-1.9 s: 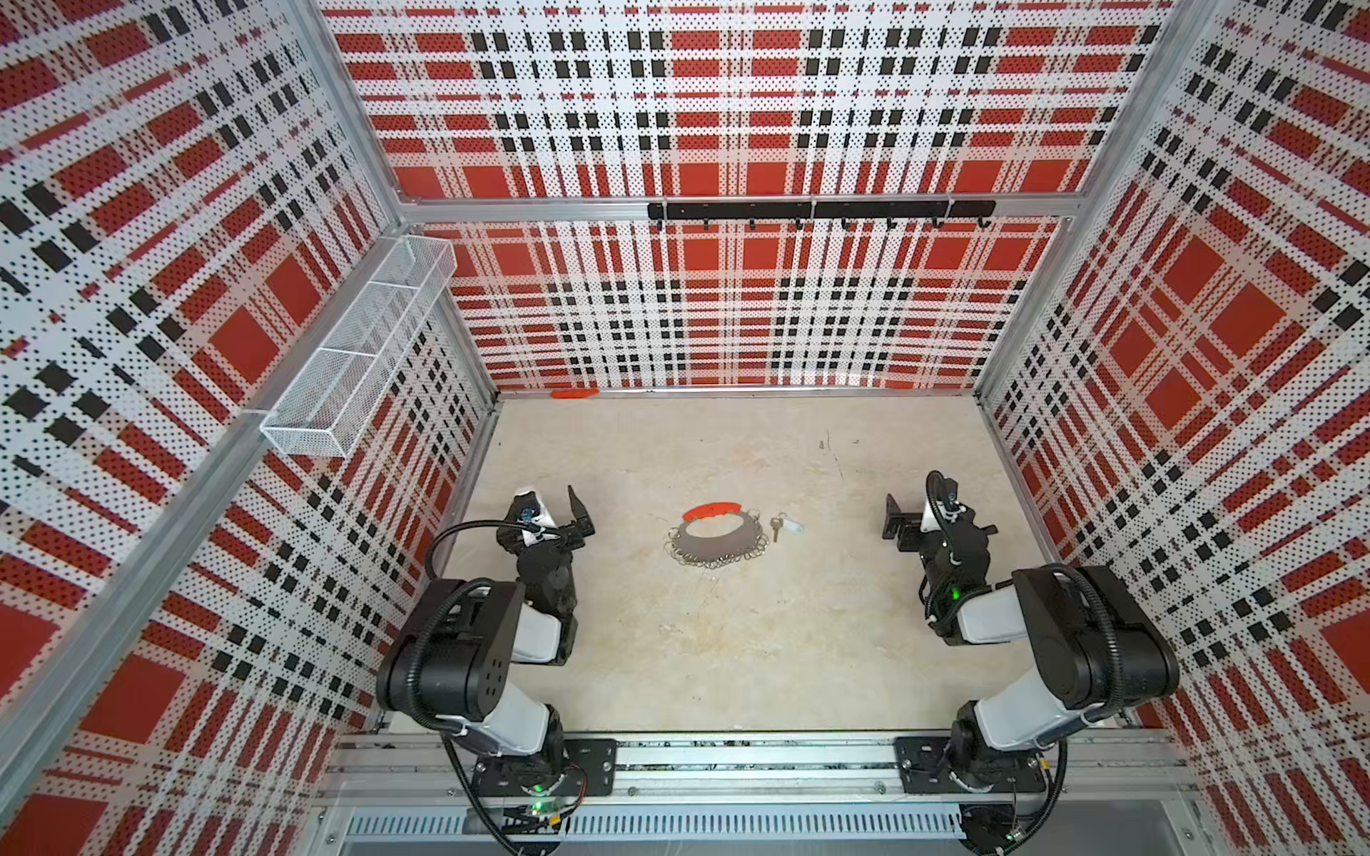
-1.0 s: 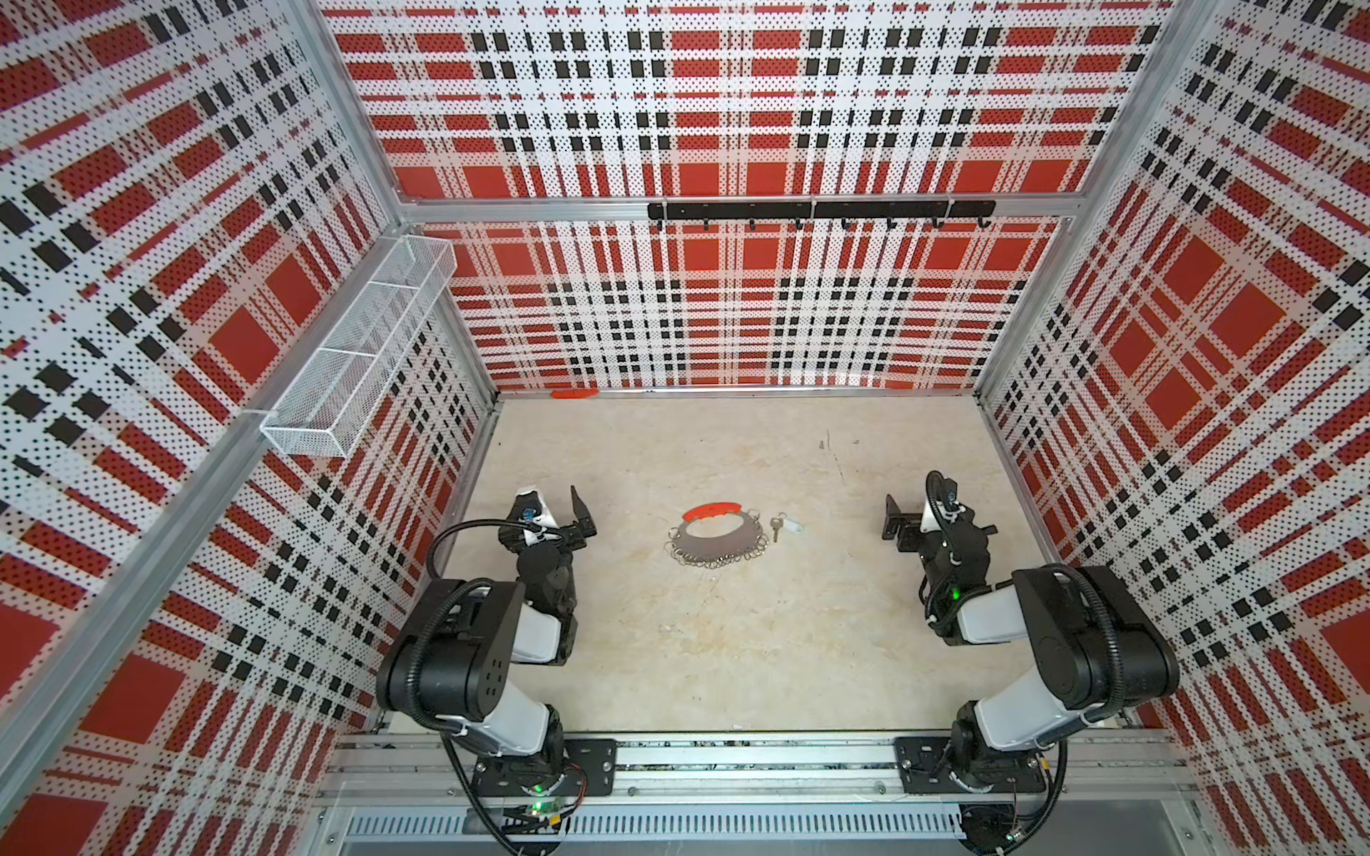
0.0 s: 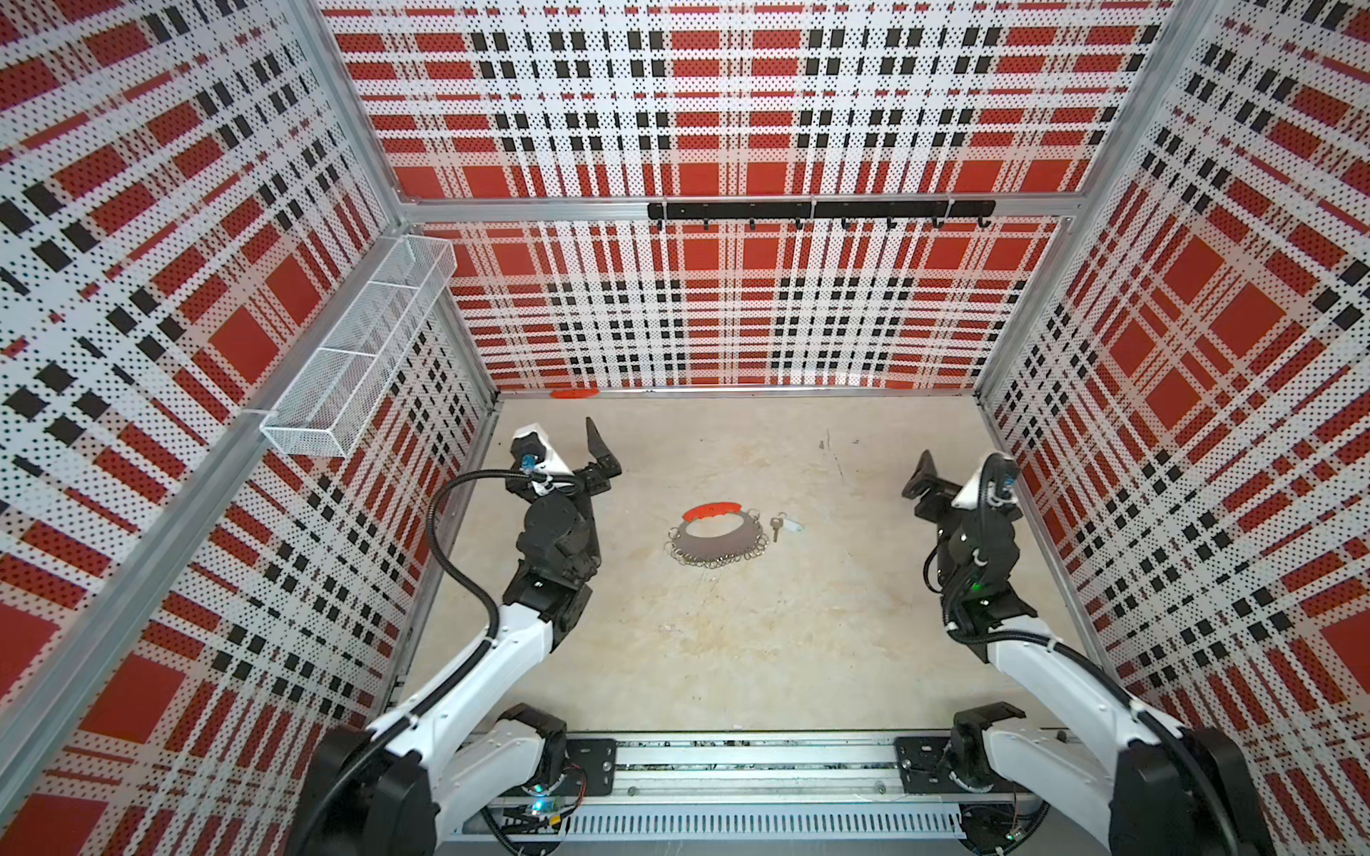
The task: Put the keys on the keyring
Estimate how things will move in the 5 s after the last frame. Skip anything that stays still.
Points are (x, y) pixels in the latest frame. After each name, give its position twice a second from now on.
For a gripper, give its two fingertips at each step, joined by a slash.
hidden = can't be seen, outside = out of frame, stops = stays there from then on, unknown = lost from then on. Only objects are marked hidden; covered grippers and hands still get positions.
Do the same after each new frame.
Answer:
robot's left gripper: (530, 444)/(590, 423) (504, 497)/(553, 465) (573, 530)/(617, 498) (618, 545)/(668, 513) (697, 525)/(727, 516) (745, 502)/(765, 497) (755, 512)/(770, 507) stops
robot's right gripper: (927, 454)/(983, 475) (873, 507)/(922, 524) (829, 506)/(879, 511) (818, 506)/(865, 511) (849, 510)/(895, 525) (861, 515)/(890, 527) stops

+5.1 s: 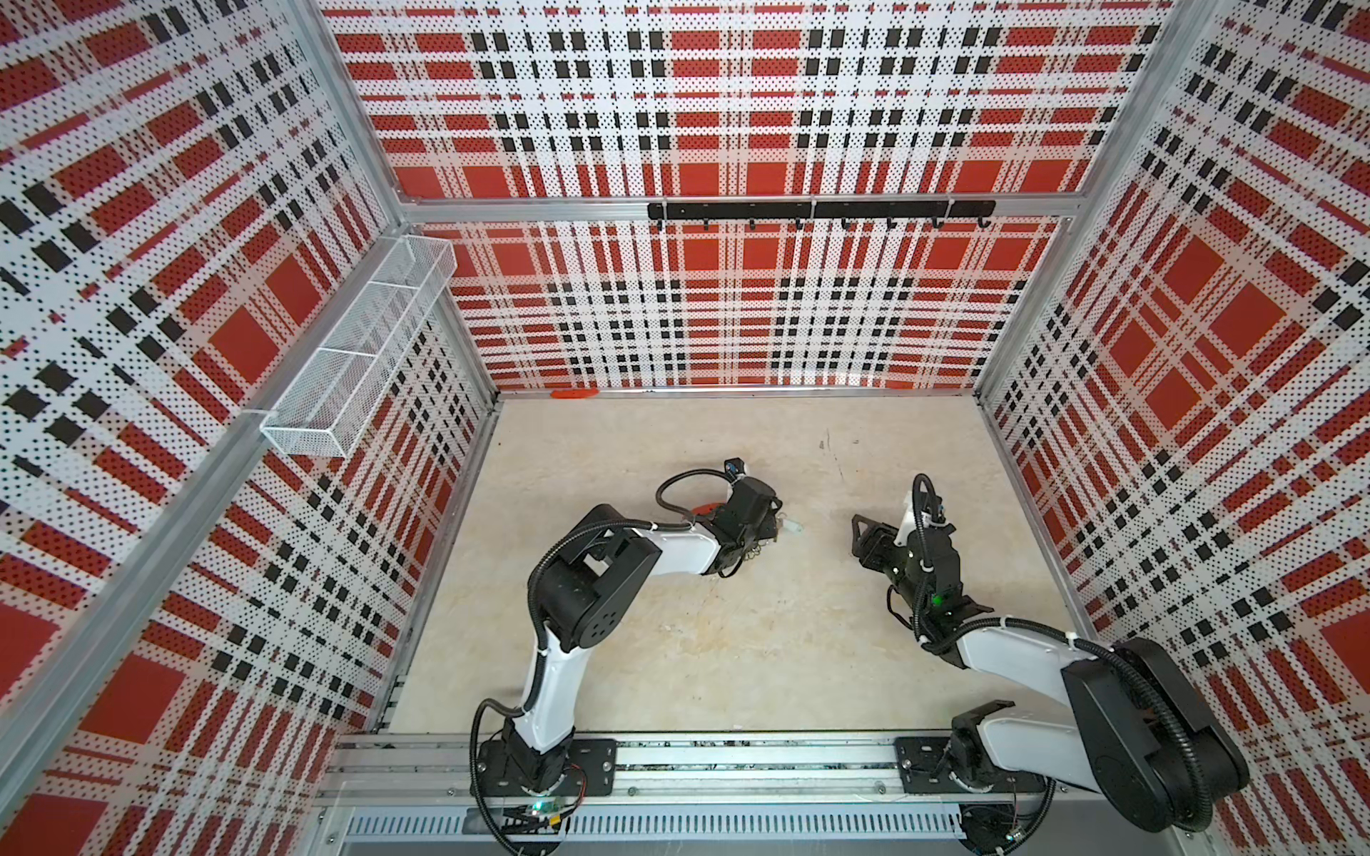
metal keyring plate with red handle: (717, 533) (717, 533) (717, 533) (717, 533) (717, 533) (717, 533) (717, 533) (728, 511) (740, 488) (748, 472) (749, 469)
robot's left gripper: (751, 513)/(769, 510) (746, 514)/(763, 513) (753, 509)/(768, 508) (751, 513)/(767, 512) (753, 517)/(767, 516) (756, 517)/(764, 516) (757, 520)/(758, 520) (762, 497)/(763, 497) (772, 453)/(773, 453) (781, 445)/(782, 445) (781, 437)/(782, 438)
robot's right gripper: (856, 517)/(881, 527) (856, 517)/(881, 526) (856, 517)/(881, 526) (856, 517)/(881, 526) (857, 516)/(881, 525) (857, 516)/(882, 525) (858, 515)/(882, 524) (876, 505)/(903, 515) (879, 437)/(910, 448) (835, 446)/(852, 445) (813, 436)/(823, 430)

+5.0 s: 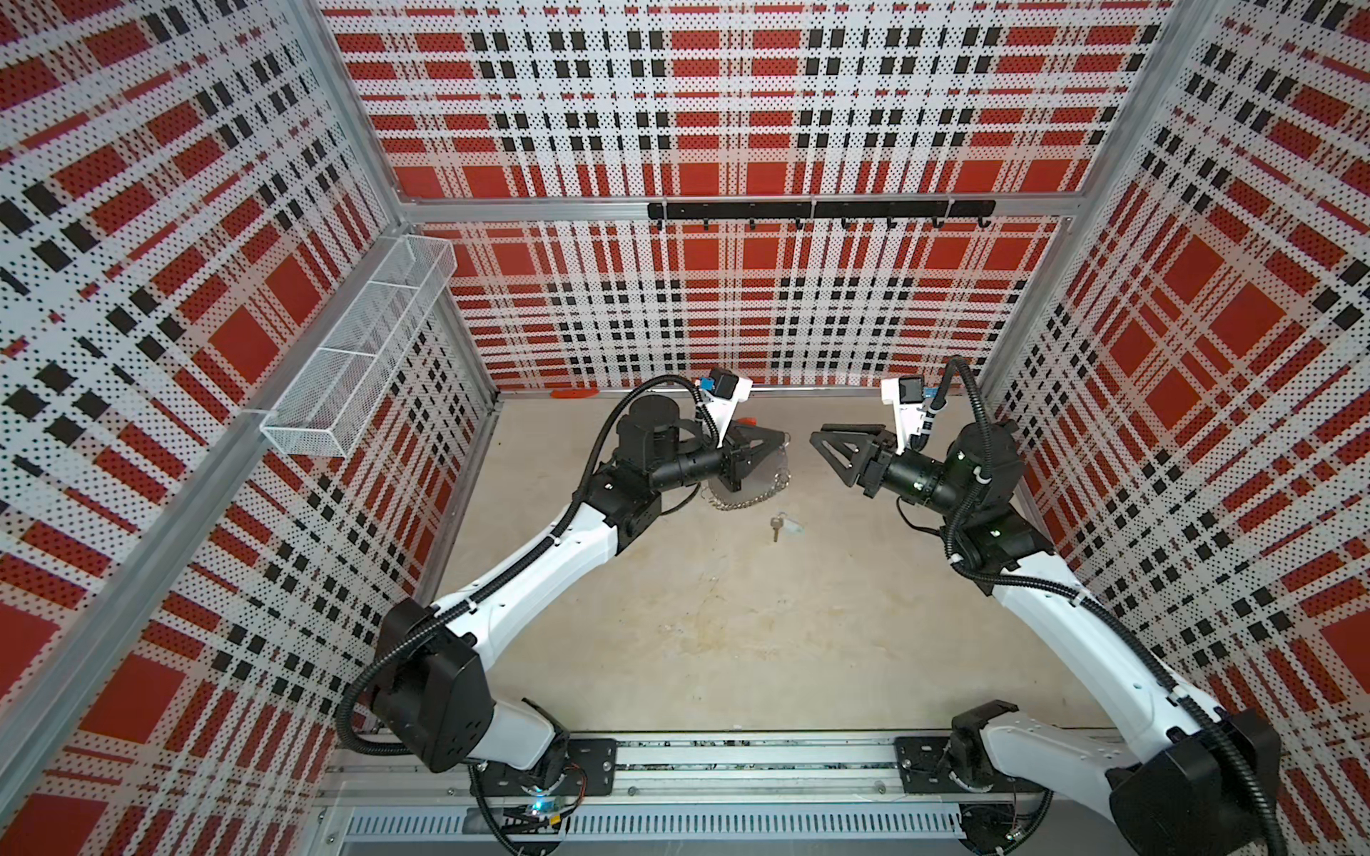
metal keyring plate with red handle: (749, 469) (790, 484) (801, 484) (762, 469) (773, 486) (803, 488) (786, 479) (793, 479) (789, 476) (793, 463) (781, 483)
robot's right gripper: (813, 436)/(823, 430) (800, 437)/(805, 433) (796, 435)/(797, 432) (795, 439)/(796, 436) (792, 440)/(793, 438) (797, 440)/(798, 440) (804, 447)/(804, 447) (814, 433)/(814, 433) (807, 432)/(807, 432) stops

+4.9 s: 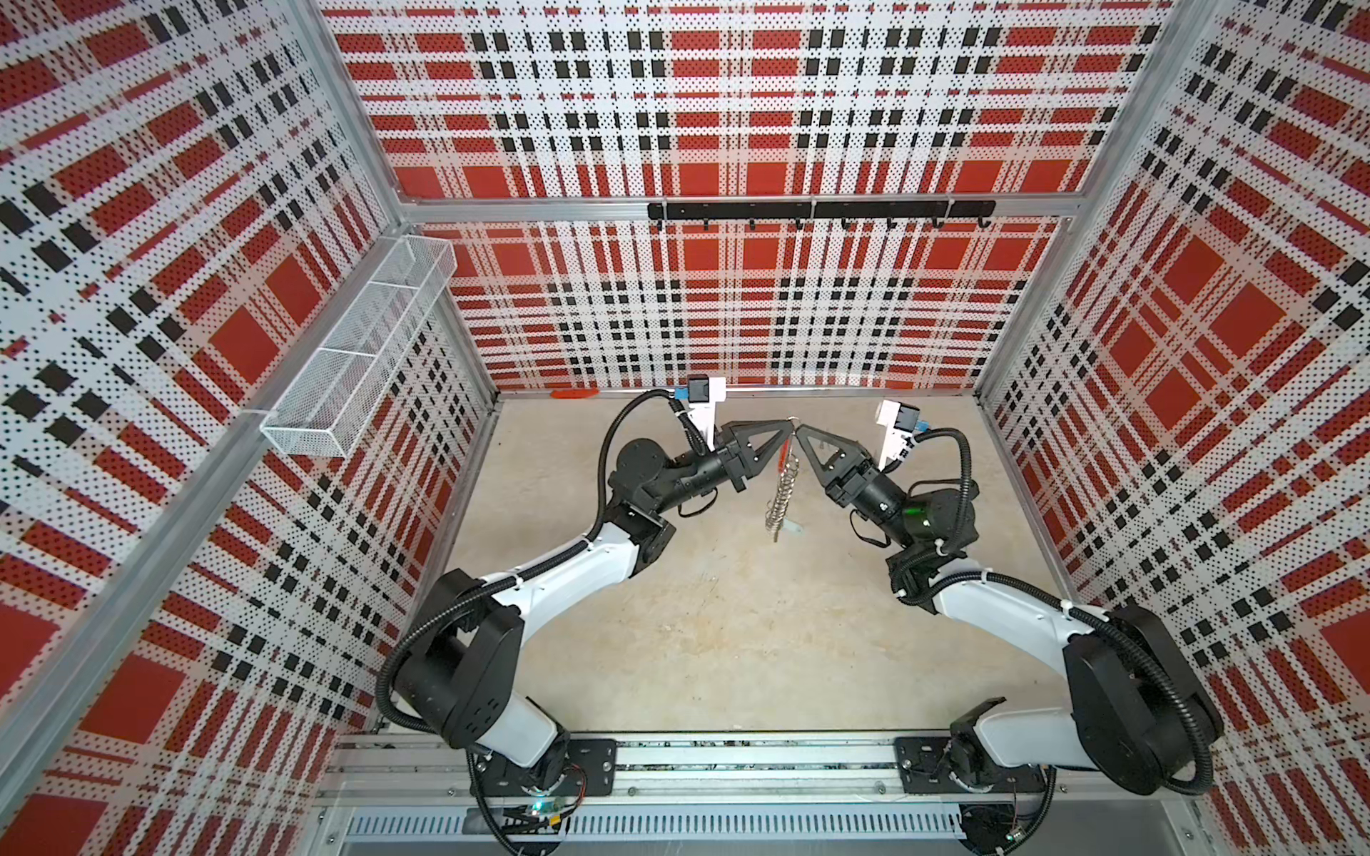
robot's left gripper: (790, 425)/(791, 426) (790, 427)/(790, 428) (793, 440)/(794, 440) (795, 444)/(795, 444) (798, 447)/(798, 447) (800, 449)/(800, 449) (801, 449)/(802, 449) (801, 448)/(802, 448) (754, 438)/(762, 443) (767, 435)/(773, 441) (772, 434)/(777, 439)

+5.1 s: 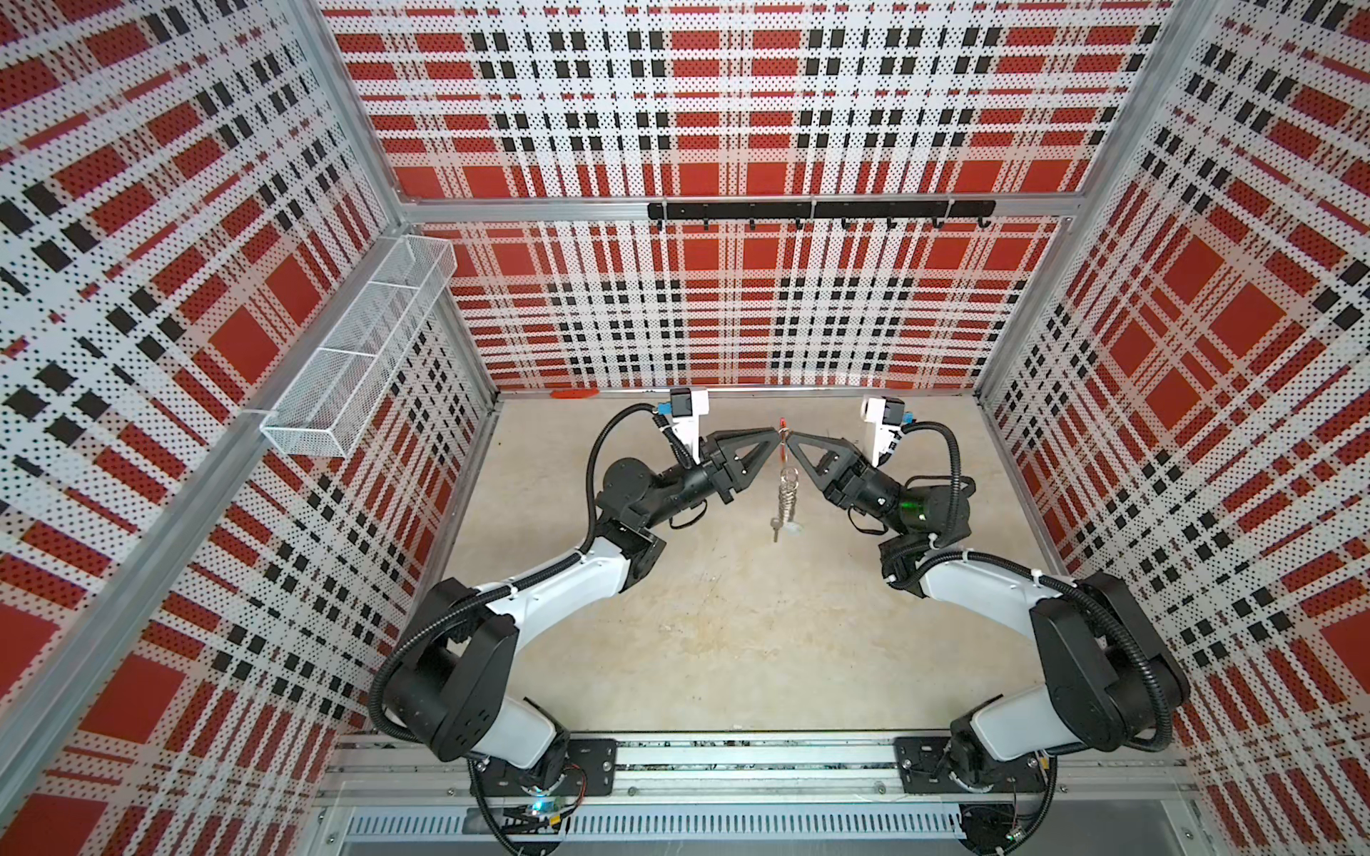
metal keyring plate with red handle: (788, 473) (782, 465) (779, 467) (782, 479) (786, 486) (781, 479) (773, 484) (774, 486) (772, 493) (764, 506) (756, 519)
robot's left gripper: (774, 432)/(778, 437) (782, 433)/(785, 436) (770, 436)/(773, 439) (775, 438)/(777, 442) (776, 439)/(778, 443) (777, 440)/(778, 441) (779, 436)/(779, 437) (778, 435)/(778, 436) (758, 457)/(759, 458) (747, 487)/(747, 488) (745, 496)/(745, 497)
robot's right gripper: (788, 438)/(788, 438) (789, 438)/(788, 437) (791, 434)/(790, 434) (789, 435)/(789, 435) (786, 438)/(786, 437) (784, 439)/(784, 438) (783, 438)/(783, 437) (783, 437)/(782, 434) (829, 445)/(853, 440) (799, 504)/(818, 501) (782, 519)/(802, 520)

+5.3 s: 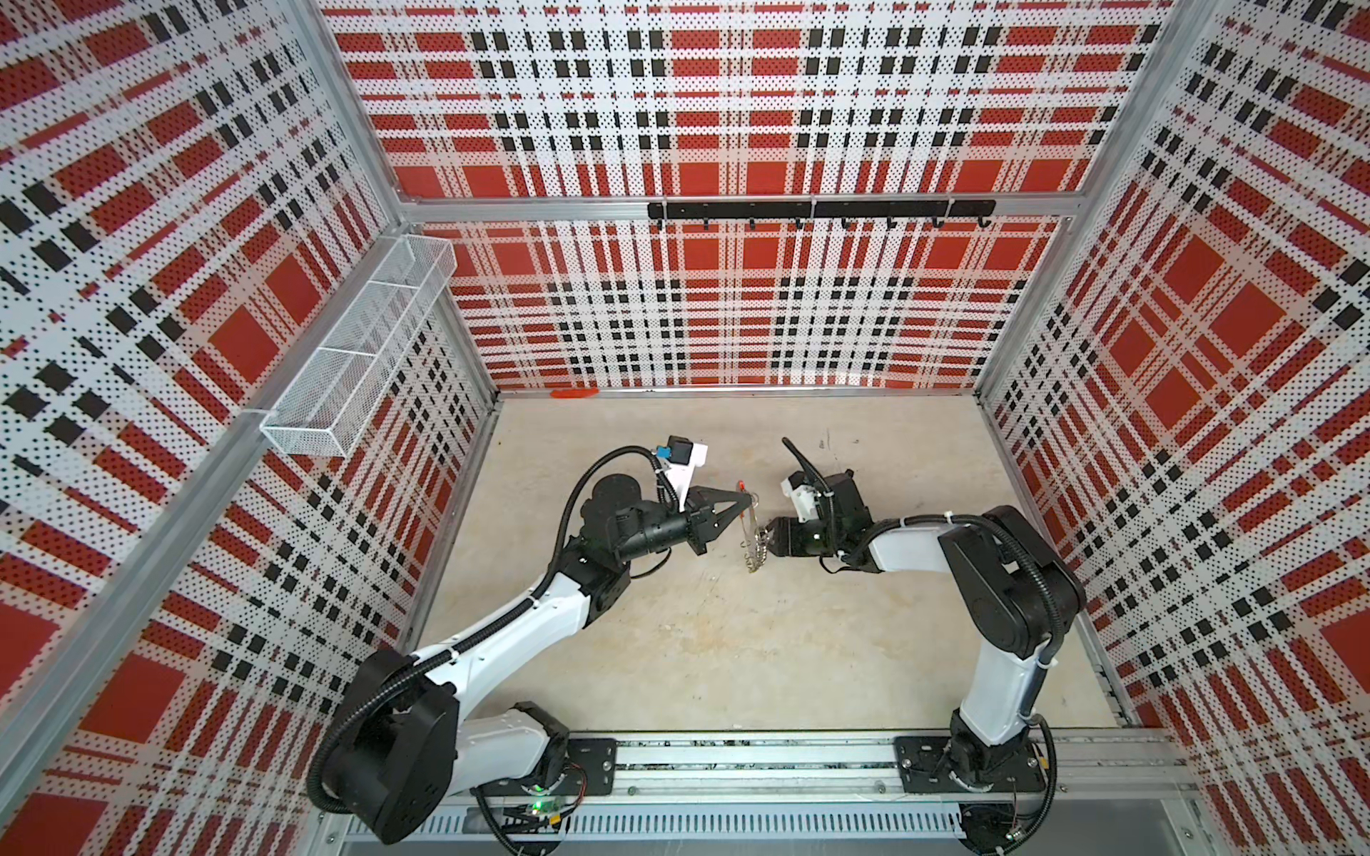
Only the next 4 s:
small key with pale blue tag: hidden (784, 526) hidden hidden hidden hidden (790, 521) (806, 496) (801, 496)
robot's left gripper: (749, 500)/(749, 500) (750, 501)/(751, 501) (750, 501)/(751, 501) (751, 501)/(752, 501) (752, 500)/(752, 500) (752, 498)/(752, 499) (742, 486)/(742, 486) (747, 471)/(748, 472) (774, 487)/(775, 487)
robot's right gripper: (758, 537)/(776, 538) (774, 515)/(796, 509) (762, 526)/(779, 521) (763, 535)/(777, 531) (769, 533)/(778, 530) (774, 533)/(775, 532) (792, 508)/(793, 507) (818, 484)/(819, 484) (800, 491)/(800, 490)

